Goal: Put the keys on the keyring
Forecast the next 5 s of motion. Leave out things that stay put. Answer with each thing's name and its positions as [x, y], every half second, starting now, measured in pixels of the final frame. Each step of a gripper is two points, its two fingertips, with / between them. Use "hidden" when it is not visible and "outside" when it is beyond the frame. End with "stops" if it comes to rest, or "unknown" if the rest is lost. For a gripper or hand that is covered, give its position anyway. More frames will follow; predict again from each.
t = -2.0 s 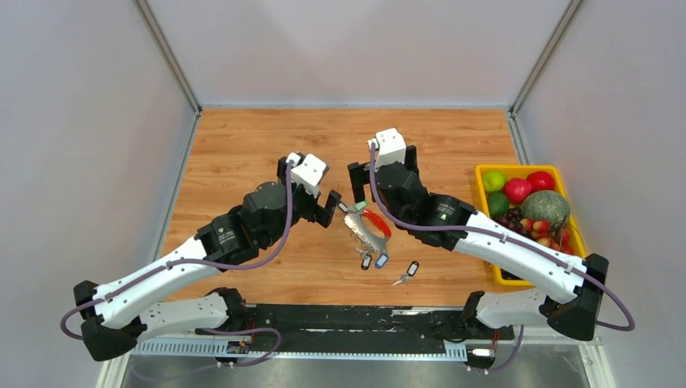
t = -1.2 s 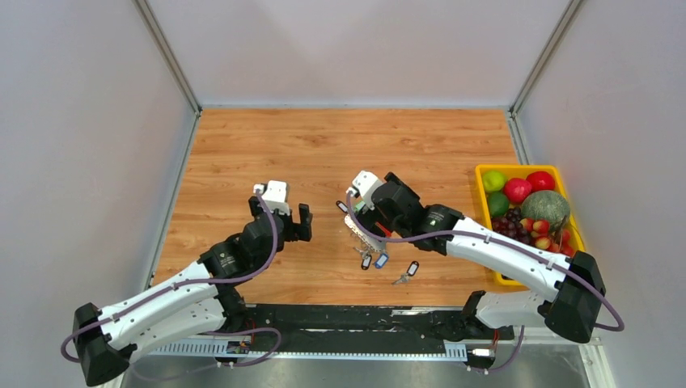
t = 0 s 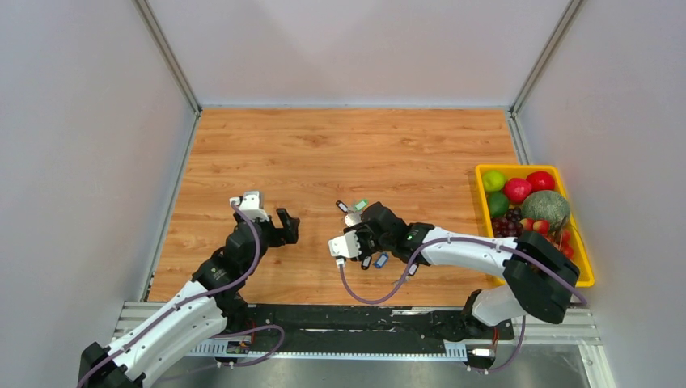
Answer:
large keyring with red handle and tagged keys: [367, 232] [367, 232] [367, 232] [367, 232] [367, 232] [366, 231] [364, 230] [355, 236] [343, 241] [338, 245] [335, 250]
robot's left gripper: [270, 219]/[296, 218] [269, 219]/[296, 217] [269, 218]/[296, 217] [269, 218]/[296, 217] [269, 218]/[296, 217] [269, 219]/[295, 217] [269, 220]/[295, 218] [280, 220]/[305, 222] [305, 218]/[322, 232] [315, 218]/[324, 242] [320, 235]/[320, 252]
robot's right gripper: [358, 240]/[355, 229] [353, 239]/[350, 231] [354, 237]/[352, 230] [356, 235]/[354, 228] [355, 235]/[354, 228] [355, 233]/[354, 229] [354, 230]/[354, 230] [344, 226]/[344, 226] [345, 220]/[345, 220] [338, 229]/[338, 229] [336, 242]/[336, 242]

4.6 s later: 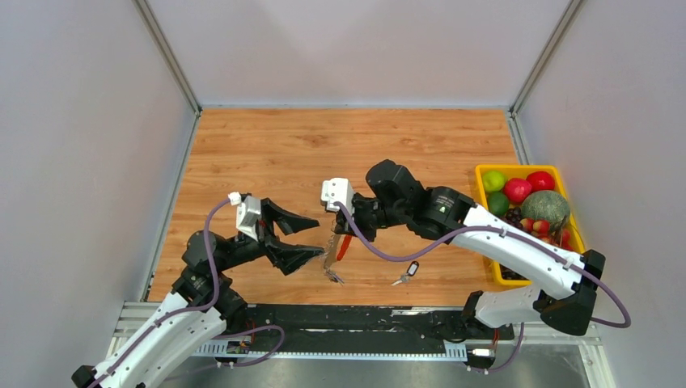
large keyring with red handle and tagged keys: [337, 247] [334, 251] [330, 256] [327, 260] [328, 263] [324, 261] [322, 259] stops
robot's left gripper: [317, 222]/[323, 247] [321, 239]/[321, 251] [324, 242]/[324, 252] [324, 241]/[323, 253] [323, 237]/[322, 253] [324, 247]/[323, 248] [321, 247]/[321, 247] [318, 245]/[318, 245] stops
robot's right gripper: [336, 231]/[336, 231] [335, 243]/[335, 243] [332, 243]/[332, 243] [330, 247]/[330, 247] [327, 251]/[327, 251] [325, 249]/[325, 249] [322, 247]/[322, 244] [326, 246]/[326, 237] [324, 251]/[324, 245] [319, 247]/[319, 243] [317, 246]/[317, 246]

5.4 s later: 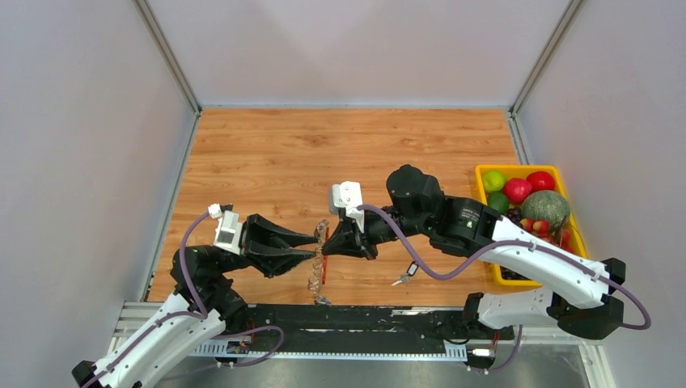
large keyring with red handle and tagged keys: [320, 259] [332, 272] [338, 263] [338, 260] [343, 253] [367, 227] [392, 212] [399, 205] [400, 208] [402, 211] [402, 214]
robot's left gripper: [316, 238]/[315, 251] [314, 235]/[314, 263] [319, 233]/[320, 258] [321, 232]/[321, 258] [322, 232]/[322, 258] [329, 231]/[330, 253] [355, 254]/[359, 272] [368, 257]/[378, 277] [393, 254]/[402, 274] [405, 260]/[411, 276] [408, 266]/[414, 279]
robot's right gripper: [322, 251]/[322, 251] [336, 260]/[336, 260] [341, 268]/[341, 268] [343, 264]/[343, 264] [345, 260]/[345, 260] [370, 225]/[370, 225] [410, 188]/[410, 188] [411, 192]/[411, 192] [413, 191]/[413, 191] [414, 196]/[414, 196] [414, 197]/[414, 197]

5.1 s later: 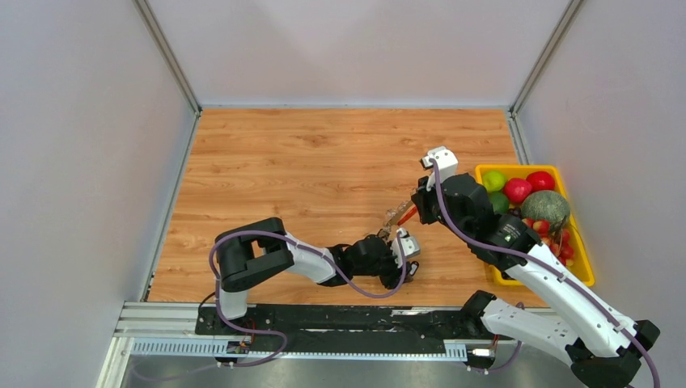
large keyring with red handle and tagged keys: [401, 214] [401, 211] [401, 211] [401, 211] [393, 218] [384, 224] [372, 236] [355, 263] [348, 267] stops
single key with black tag: [407, 273] [407, 273] [409, 273] [409, 276] [381, 264] [354, 253] [335, 245] [334, 253] [336, 265] stops
robot's left gripper: [408, 267]/[413, 279] [410, 271]/[412, 277] [411, 275]/[411, 275] [413, 269]/[413, 269] [389, 261]/[389, 261] [354, 245]/[354, 245] [335, 239]/[335, 239] [334, 247]/[334, 247] [336, 261]/[336, 261] stops
robot's right gripper: [414, 197]/[414, 197] [413, 197]/[413, 197] [412, 198]/[412, 198] [415, 196]/[415, 196] [417, 189]/[417, 189] [396, 209]/[396, 209] [379, 226]/[379, 226] [359, 251]/[359, 251] [351, 257]/[351, 257] stops

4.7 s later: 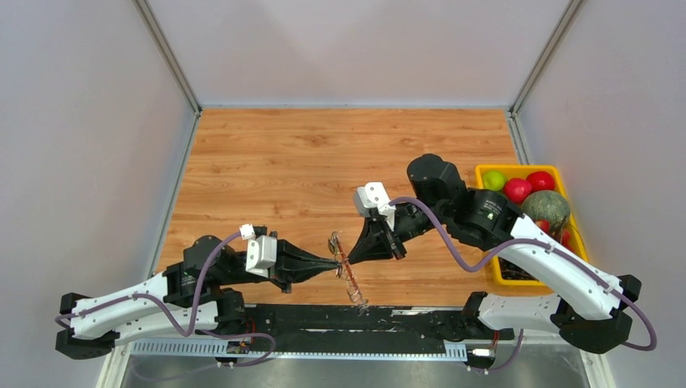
robot's left gripper: [339, 265]/[339, 265] [338, 262]/[338, 262] [340, 262]/[340, 262] [341, 266]/[341, 266] [340, 265]/[340, 265] [340, 262]/[340, 262] [339, 247]/[340, 272] [334, 238]/[338, 265] [341, 247]/[342, 267] stops
robot's right gripper: [349, 260]/[349, 260] [353, 266]/[353, 266] [349, 268]/[349, 268] [348, 265]/[348, 265] [347, 262]/[347, 262] [347, 253]/[347, 253] [345, 248]/[345, 248] stops

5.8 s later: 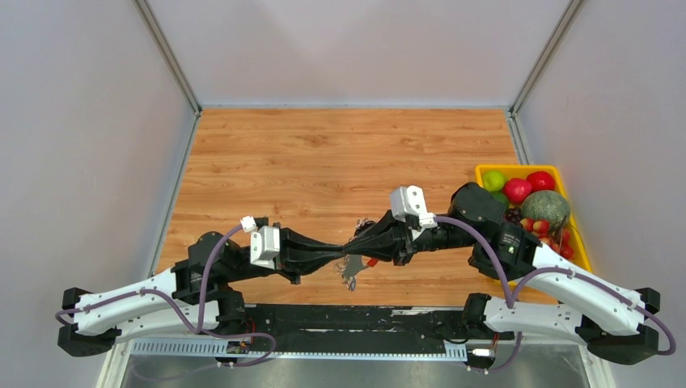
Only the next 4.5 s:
large keyring with red handle and tagged keys: [357, 257] [345, 283] [340, 297] [340, 297] [340, 297] [337, 293] [330, 270] [331, 237] [346, 233] [346, 233]
single key with black tag: [348, 266] [353, 292] [361, 316] stops
robot's left gripper: [346, 251]/[346, 252] [348, 247]/[348, 247] [339, 236]/[340, 236] [323, 223]/[337, 240] [307, 221]/[329, 235] [291, 218]/[316, 229] [284, 215]/[310, 225] stops
robot's right gripper: [344, 249]/[344, 249] [341, 252]/[341, 252] [350, 249]/[351, 241] [359, 275]/[366, 263] [350, 292]/[355, 285] [335, 293]/[337, 290] [334, 237]/[336, 236] [340, 219]/[342, 218] [346, 210]/[354, 205] [349, 241]/[359, 237]

